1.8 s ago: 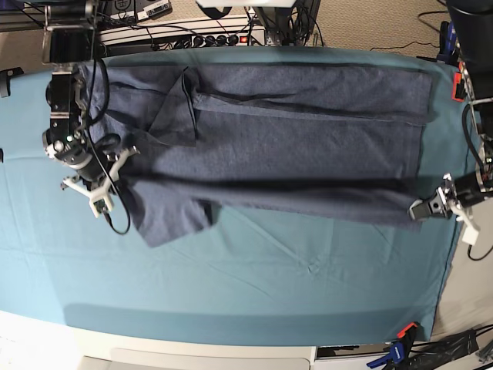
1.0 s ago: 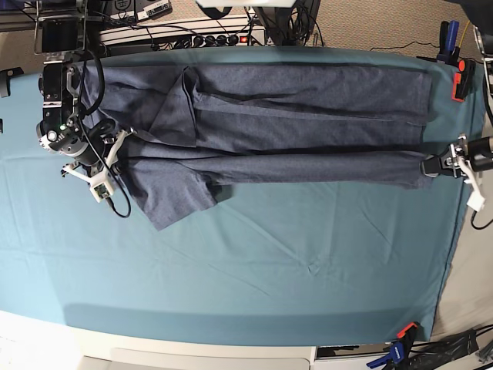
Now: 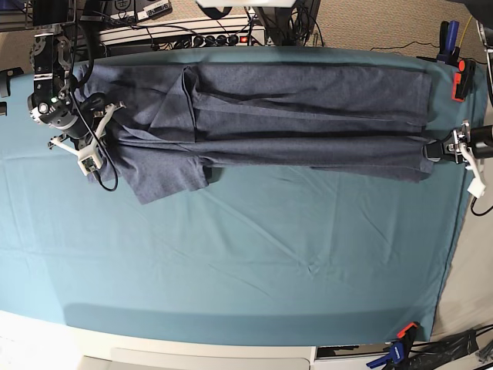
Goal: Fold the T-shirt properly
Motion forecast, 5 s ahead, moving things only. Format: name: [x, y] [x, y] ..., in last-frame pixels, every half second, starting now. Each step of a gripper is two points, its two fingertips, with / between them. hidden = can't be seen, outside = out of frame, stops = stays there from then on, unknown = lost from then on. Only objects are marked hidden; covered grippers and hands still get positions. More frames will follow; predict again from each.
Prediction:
robot's left gripper: [429, 158]/[428, 158] [428, 151]/[427, 151] [433, 151]/[427, 152] [443, 158]/[435, 158] [443, 159]/[435, 159] [443, 159]/[435, 159] [443, 159]/[435, 159] [443, 159]/[435, 159] [442, 160]/[435, 160] [455, 180]/[448, 181] outside
robot's right gripper: [104, 136]/[103, 136] [102, 132]/[101, 133] [109, 122]/[94, 128] [108, 168]/[92, 170] [153, 192]/[139, 189] [149, 179]/[146, 178] [164, 165]/[163, 165] [162, 125]/[161, 125] [167, 87]/[166, 88] [171, 92]/[163, 97] [162, 114]/[154, 118]

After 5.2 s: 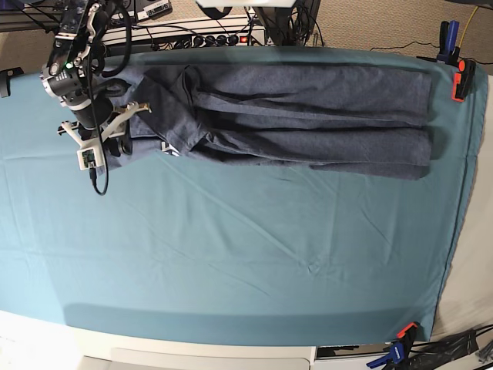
blue-grey T-shirt: [253, 116] [253, 116] [253, 116] [252, 116] [252, 116] [252, 116] [252, 116] [252, 116] [252, 116] [240, 115] [216, 114]
robot's left gripper: outside outside [488, 157]/[482, 159] [469, 134]/[462, 137] [425, 140]/[419, 143] [419, 133]/[413, 134] [407, 126]/[401, 126] [404, 127]/[397, 127] [399, 132]/[398, 132] [373, 128]/[373, 128] [302, 133]/[302, 132]
robot's right gripper: [132, 142]/[123, 145] [160, 124]/[151, 125] [167, 132]/[159, 134] [168, 132]/[160, 134] [168, 132]/[160, 133] [168, 131]/[160, 133] [168, 131]/[160, 133] [168, 131]/[160, 133] [168, 131]/[160, 133] [120, 159]/[110, 161] [81, 129]/[72, 130]

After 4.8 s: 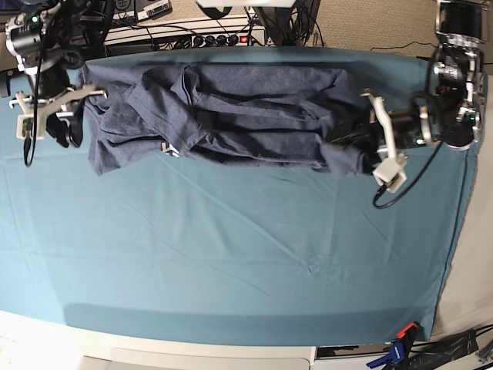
blue-grey T-shirt: [224, 115] [205, 113] [198, 113] stops
robot's left gripper: [333, 145]/[332, 144] [252, 120]/[252, 119] [226, 117]/[226, 116] [224, 128]/[217, 116] [209, 133]/[203, 121] [276, 146]/[275, 145] [222, 109]/[221, 108] [223, 98]/[223, 97] [283, 116]/[282, 115] [251, 126]/[250, 125] [204, 144]/[203, 143]
robot's right gripper: [83, 137]/[73, 137] [71, 122]/[61, 122] [59, 118]/[50, 117] [59, 118]/[50, 118] [63, 121]/[53, 121] [63, 122]/[53, 121] stops

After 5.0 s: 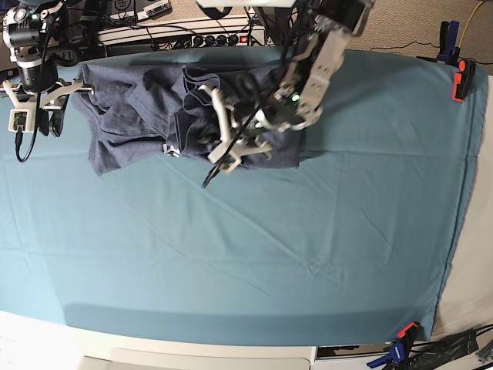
robot's left gripper: [204, 144]/[203, 143] [163, 186]/[162, 185] [259, 183]/[258, 182] [251, 127]/[250, 126] [225, 144]/[224, 143] [195, 175]/[194, 174] [227, 155]/[226, 154] [230, 108]/[229, 107] [193, 76]/[193, 75] [279, 133]/[278, 132] [406, 127]/[404, 126]
robot's right gripper: [62, 125]/[52, 125] [65, 128]/[55, 127] [65, 128]/[55, 127] [65, 128]/[55, 127] [65, 128]/[55, 128] [65, 129]/[55, 128] [65, 129]/[55, 128] [65, 129]/[55, 129] [63, 135]/[53, 134] [57, 136]/[48, 135] [70, 112]/[62, 110]

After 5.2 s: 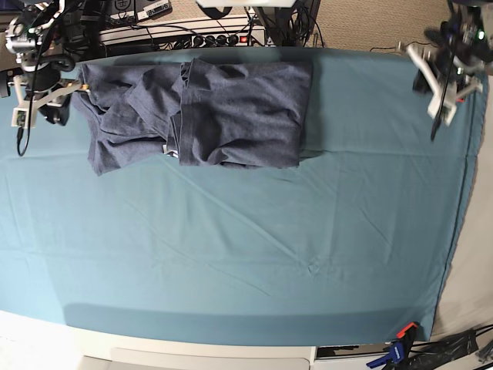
blue-grey T-shirt: [195, 113] [195, 113] [195, 113] [196, 113] [197, 113] [200, 113] [213, 114] [235, 115] [239, 115] [237, 114] [225, 115]
robot's left gripper: [420, 92]/[419, 92] [410, 26]/[408, 26] [409, 20]/[408, 19] [410, 22]/[408, 21] [410, 22]/[408, 21] [410, 22]/[408, 21] [409, 22]/[408, 21] [410, 22]/[408, 21] [410, 22]/[408, 22] [410, 22]/[408, 22] [409, 34]/[408, 33]
robot's right gripper: [69, 115]/[60, 114] [60, 118]/[51, 117] [85, 120]/[68, 113] [114, 125]/[98, 123] [119, 123]/[102, 121] [115, 117]/[114, 117] [141, 122]/[140, 123] [203, 120]/[201, 122] [240, 115]/[237, 116] [252, 116]/[246, 121] [262, 141]/[257, 145]

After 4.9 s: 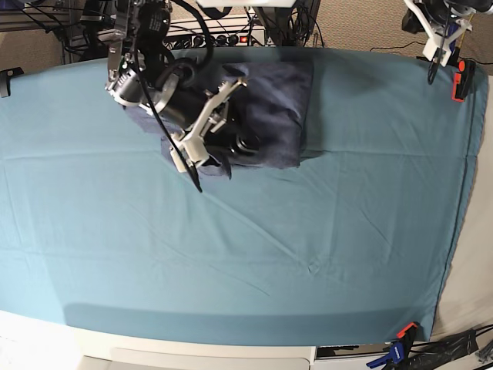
blue-grey T-shirt: [225, 115] [225, 115] [225, 115] [227, 115] [235, 114] [244, 113] [241, 115] [238, 117] stops
robot's left gripper: [410, 30]/[408, 30] [409, 35]/[407, 35] [409, 36]/[407, 35] [411, 37]/[409, 37] [411, 37]/[409, 37] [411, 37]/[409, 37] [411, 37]/[409, 37] [411, 45]/[410, 44] [411, 45]/[410, 44] [393, 51]/[391, 50] [345, 63]/[345, 62]
robot's right gripper: [259, 138]/[253, 142] [200, 161]/[193, 164] [53, 111]/[53, 111] [121, 94]/[121, 94] [142, 103]/[142, 103] [236, 87]/[235, 88] [212, 94]/[212, 95] [204, 99]/[203, 99] [207, 119]/[207, 119] [179, 163]/[179, 163] [163, 176]/[163, 176]

